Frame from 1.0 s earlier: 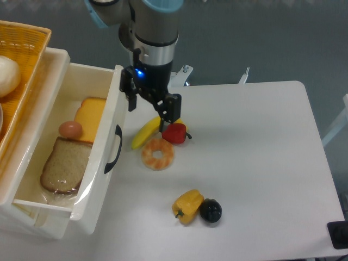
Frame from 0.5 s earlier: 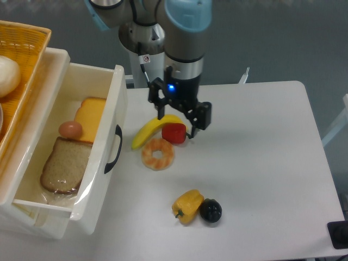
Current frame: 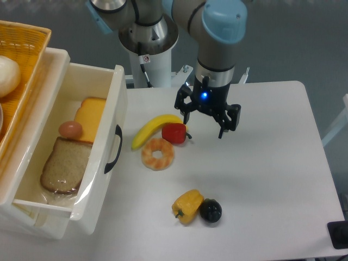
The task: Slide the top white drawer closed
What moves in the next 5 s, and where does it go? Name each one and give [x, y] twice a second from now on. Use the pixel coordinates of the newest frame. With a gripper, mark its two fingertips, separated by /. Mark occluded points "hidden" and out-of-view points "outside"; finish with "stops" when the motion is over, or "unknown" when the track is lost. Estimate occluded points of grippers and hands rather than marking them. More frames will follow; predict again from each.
gripper: [220, 134]/[188, 121] [228, 142]/[195, 132] [237, 146]/[205, 138] [241, 149]/[209, 146] [228, 158]/[196, 158] [213, 167]/[181, 164] [202, 172]/[171, 168] [194, 174]/[164, 170] [182, 175]/[151, 171] [171, 175]/[141, 170] [164, 174]/[134, 168]

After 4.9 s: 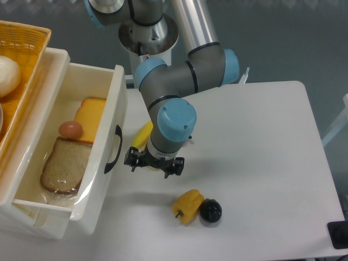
white drawer with black handle: [75, 146] [75, 146] [71, 145] [64, 144] [55, 142] [49, 141] [45, 140] [43, 140] [41, 139] stops
brown egg: [71, 129] [71, 129] [65, 128] [55, 127] [47, 126] hidden hidden hidden hidden hidden hidden
slice of bread: [66, 166] [66, 166] [61, 165] [51, 163] [39, 162] hidden hidden hidden hidden hidden hidden
orange cheese slice: [91, 120] [91, 120] [86, 119] [76, 117] [65, 115] hidden hidden hidden hidden hidden hidden
gripper: [165, 174]/[134, 168] [159, 173]/[129, 166] [155, 171]/[123, 163] [144, 170]/[113, 161] [134, 169]/[103, 159] [123, 168]/[92, 157] [119, 168]/[88, 156] [117, 169]/[86, 157] [113, 169]/[83, 156] [117, 172]/[86, 159] [157, 175]/[127, 158]

